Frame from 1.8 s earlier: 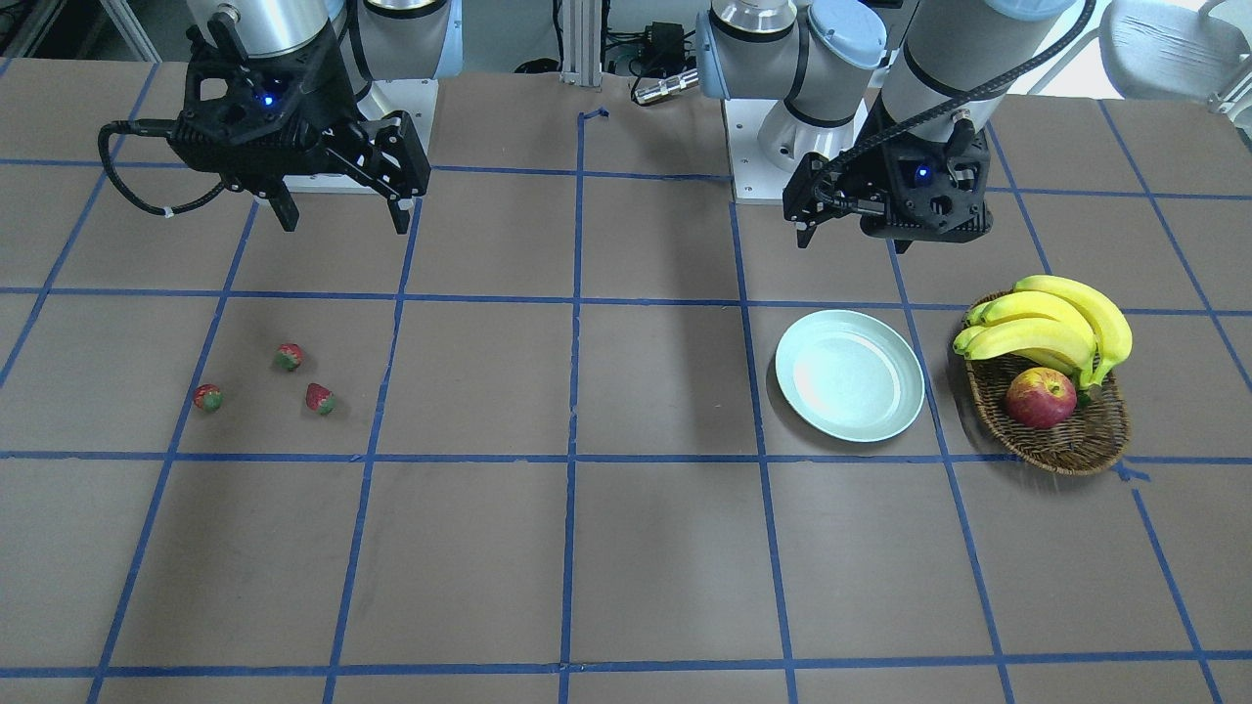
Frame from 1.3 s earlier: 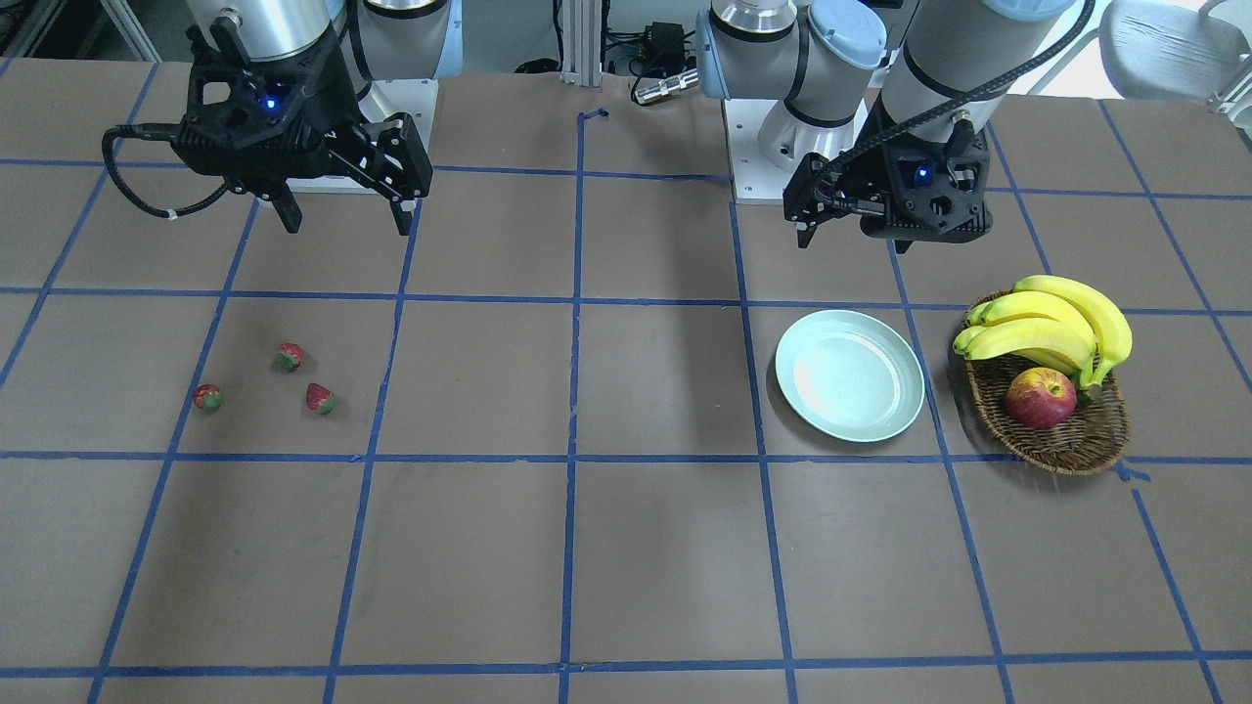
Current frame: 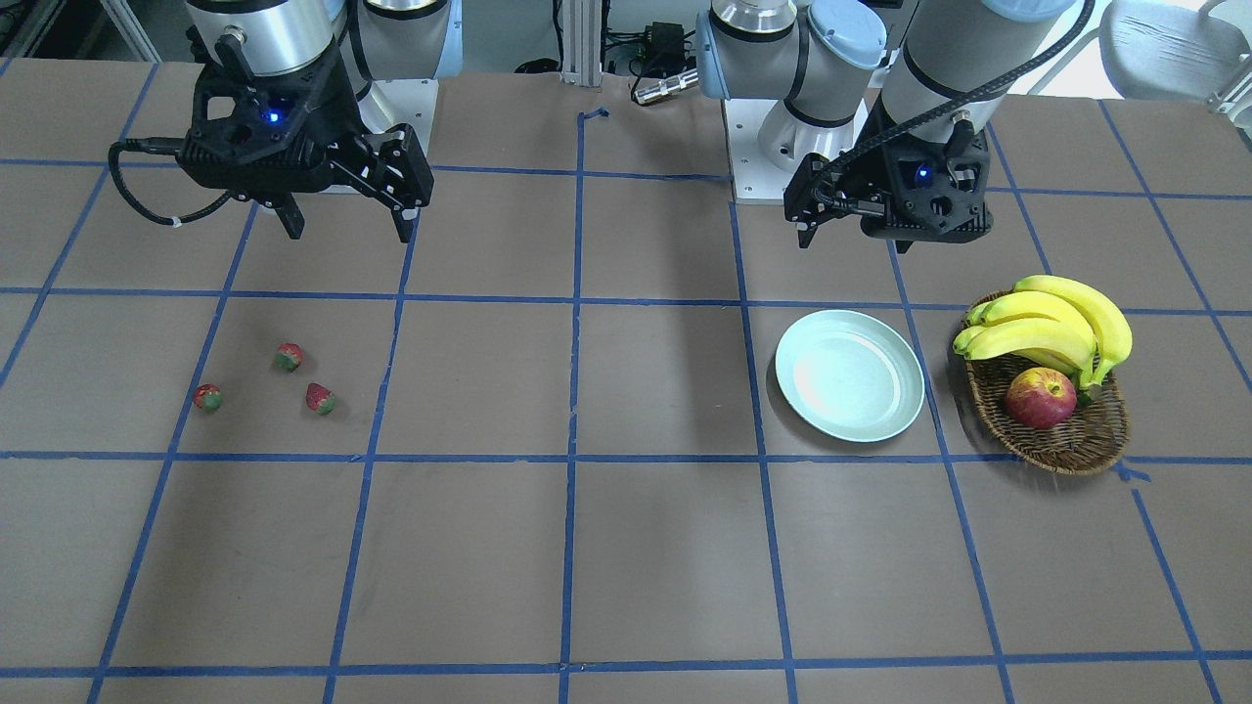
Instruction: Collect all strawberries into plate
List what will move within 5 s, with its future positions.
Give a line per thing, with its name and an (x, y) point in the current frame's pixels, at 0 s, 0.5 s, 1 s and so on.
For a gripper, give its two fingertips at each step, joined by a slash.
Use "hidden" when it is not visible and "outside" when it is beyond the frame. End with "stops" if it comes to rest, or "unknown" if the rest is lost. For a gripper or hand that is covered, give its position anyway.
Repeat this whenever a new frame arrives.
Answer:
red strawberry: (319, 399) (319, 399) (319, 399) (319, 399) (319, 399) (319, 399) (366, 397) (432, 394) (498, 397) (563, 403) (611, 407)
robot's right gripper: (404, 236)/(304, 233) (403, 238)/(304, 234) (413, 299)/(324, 298) (376, 363)/(302, 364) (355, 390)/(286, 391) (358, 398)/(302, 398) (345, 403)/(320, 403) (438, 402)/(414, 398) (557, 390)/(534, 385) (619, 408)/(597, 402) (635, 414)/(582, 400)

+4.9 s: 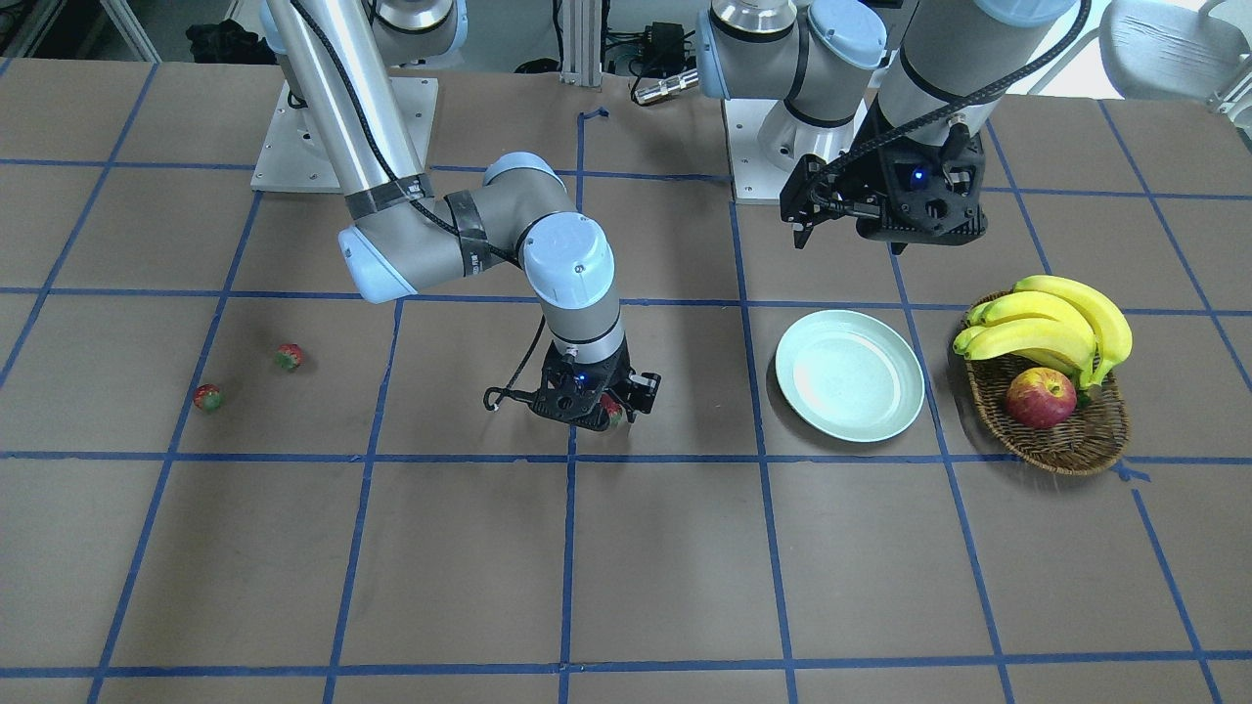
red strawberry: (290, 358) (290, 358) (290, 358) hidden (290, 358) (321, 360) (358, 362) (396, 365) (504, 375) (625, 387) (641, 404)
robot's right gripper: (632, 414)/(589, 403) (589, 411)/(525, 394) (438, 396)/(376, 380) (340, 376)/(276, 366) (323, 352)/(267, 347) (312, 356)/(279, 354) (313, 365)/(291, 361) (431, 367)/(409, 361) (561, 366)/(539, 359) (641, 387)/(620, 381) (662, 398)/(640, 391)

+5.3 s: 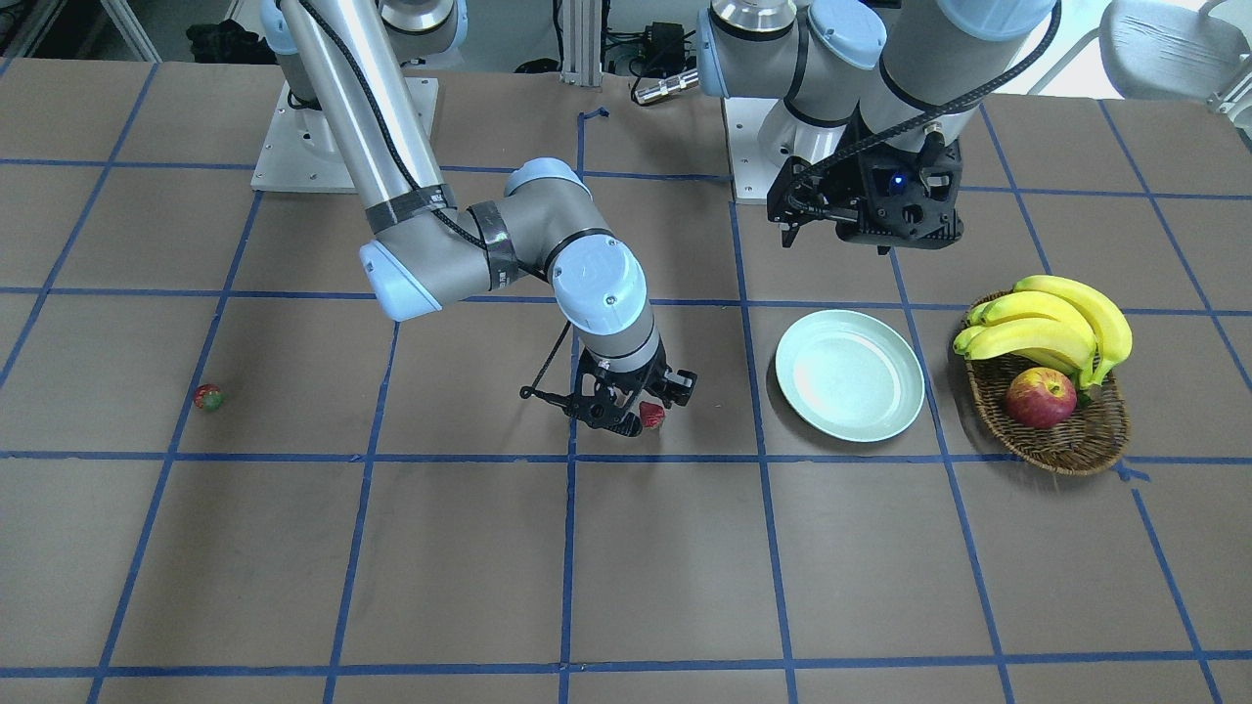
red strawberry: (207, 397) (207, 397) (207, 397) (207, 397) hidden hidden hidden (236, 393) (327, 380) (417, 367) (510, 361)
robot's right gripper: (665, 399)/(633, 388) (674, 397)/(618, 379) (575, 384)/(506, 369) (377, 374)/(304, 369) (257, 393)/(183, 389) (222, 418)/(156, 415) (239, 397)/(180, 394) (228, 397)/(201, 396) (313, 387)/(285, 382) (480, 363)/(455, 355) (610, 352)/(586, 344)

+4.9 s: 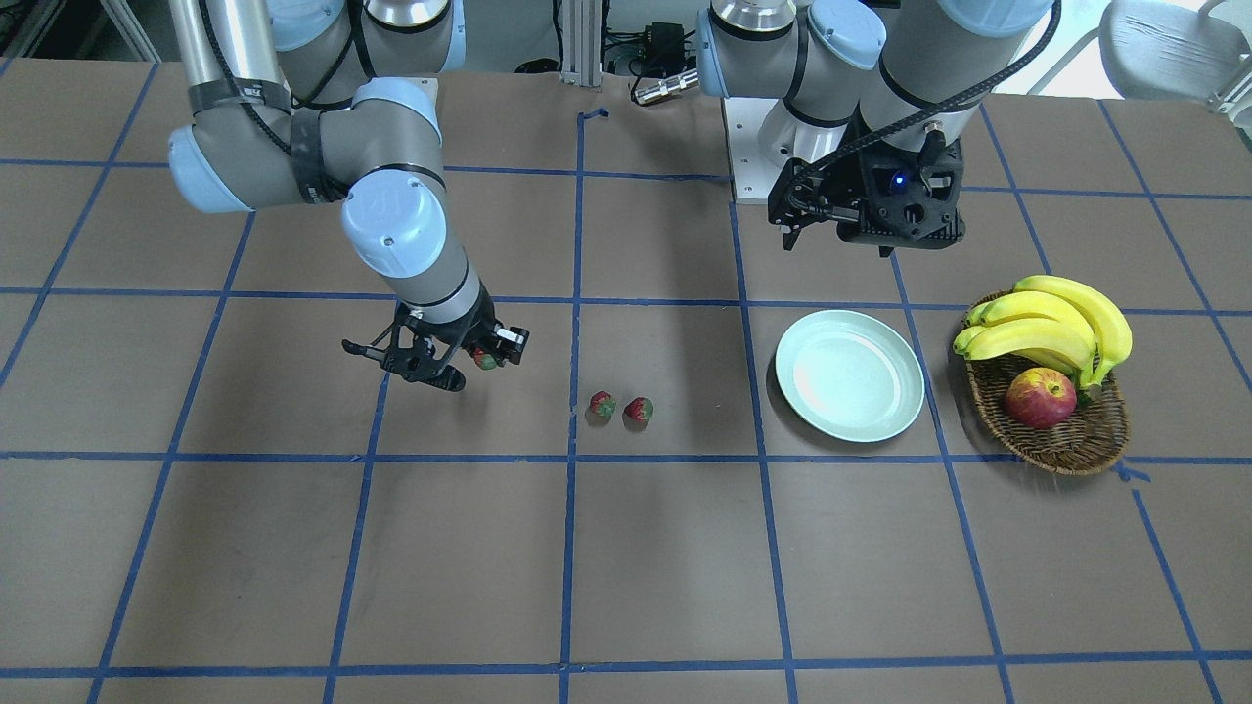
red strawberry: (485, 358) (583, 371) (677, 384) (676, 392) (675, 401) stops
robot's left gripper: (878, 250)/(790, 245) (878, 250)/(790, 245) (878, 250)/(790, 245) (878, 250)/(790, 245) (878, 250)/(790, 245) (875, 249)/(787, 245) (874, 250)/(786, 246) (851, 258)/(768, 258) (803, 301)/(729, 310) (796, 314)/(724, 328) (764, 339)/(698, 359)
robot's right gripper: (581, 352)/(557, 344) (668, 371)/(644, 362) (700, 392)/(676, 383) (693, 400)/(668, 390) (710, 396)/(652, 373) (633, 390)/(564, 370) (472, 360)/(391, 350) (387, 274)/(290, 263) (374, 233)/(267, 230) (368, 230)/(258, 232) (346, 214)/(231, 213)

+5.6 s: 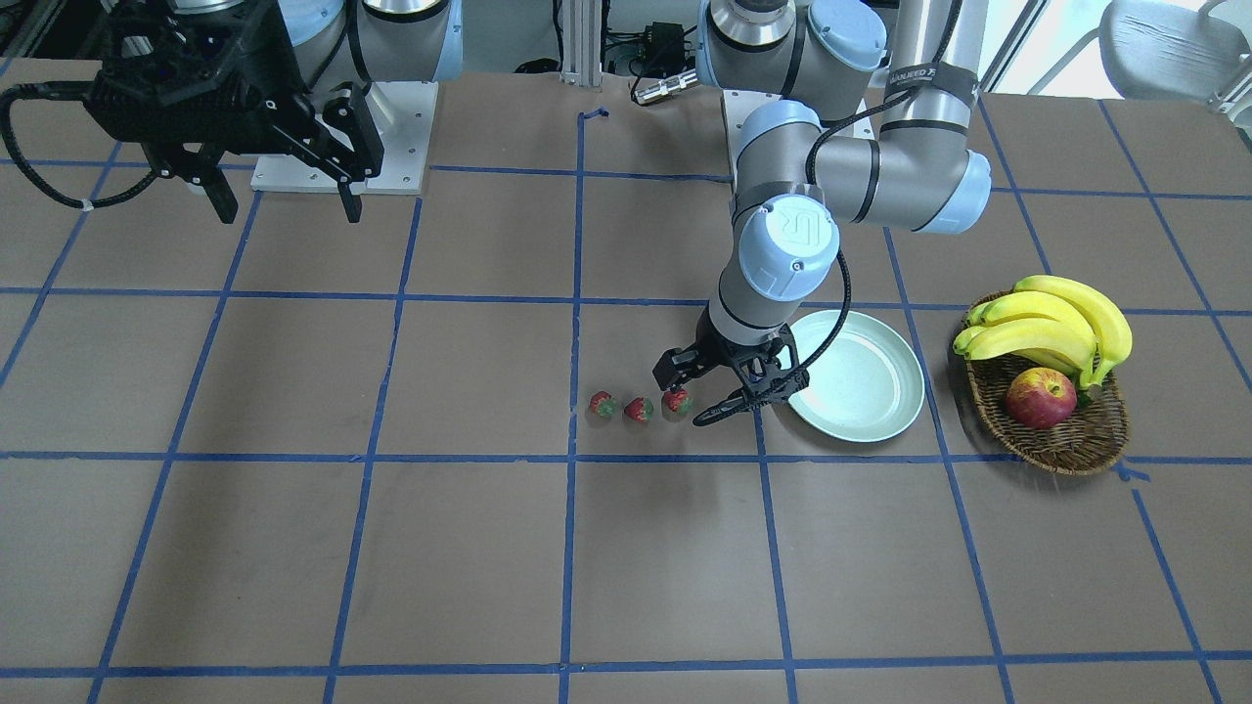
red strawberry: (675, 403) (675, 403) (675, 403) (675, 403) (690, 402) (713, 400) (759, 393) (814, 384) (859, 377) hidden hidden
robot's left gripper: (735, 362)/(675, 387) (714, 376)/(662, 404) (708, 380)/(661, 406) (699, 382)/(656, 406) (684, 390)/(667, 400) (703, 392)/(685, 402) (770, 387)/(751, 394) (843, 372)/(822, 378) (868, 362)/(847, 367) (884, 356)/(830, 370) (855, 350)/(787, 364)
robot's right gripper: (354, 222)/(241, 223) (364, 245)/(252, 246) stops

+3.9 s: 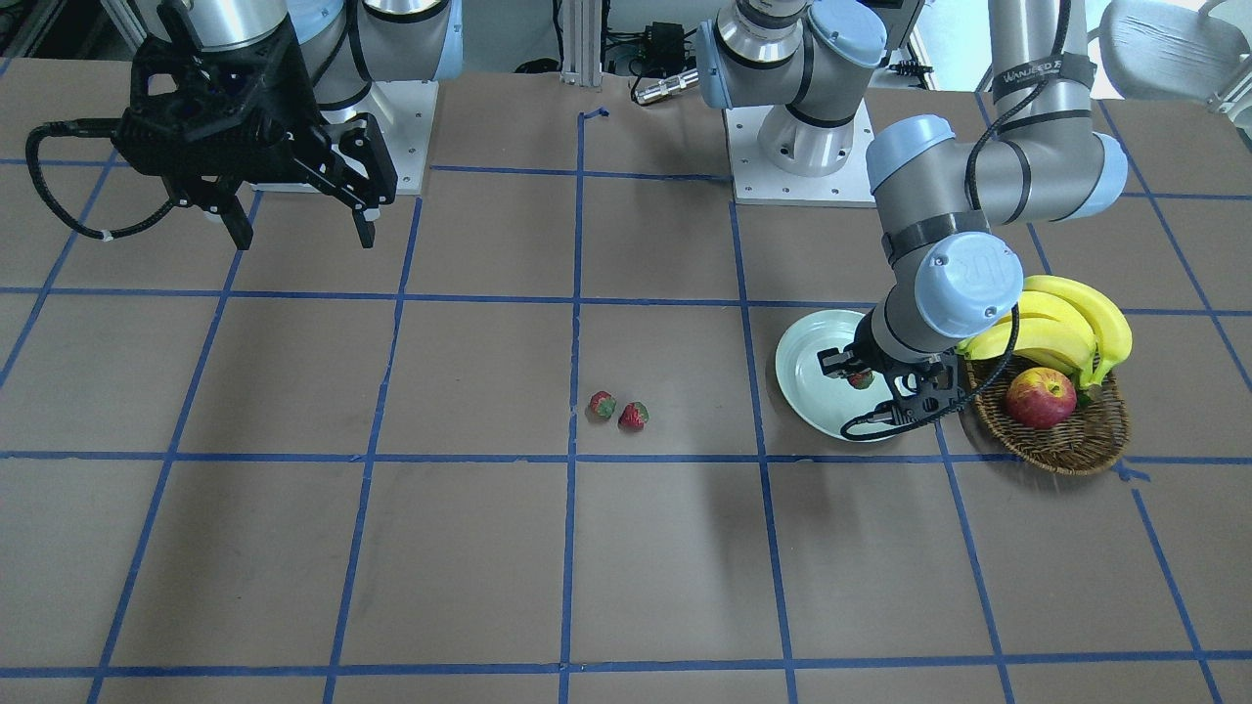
red strawberry: (859, 377) hidden hidden hidden hidden (806, 346) stops
robot's left gripper: (868, 363)/(847, 368) (879, 358)/(836, 369) (866, 351)/(799, 364) (807, 346)/(746, 373) (731, 346)/(685, 389) (684, 369)/(648, 419) (669, 388)/(637, 440) (657, 394)/(628, 441) (647, 398)/(624, 436) (641, 407)/(629, 424) (716, 389)/(700, 405)

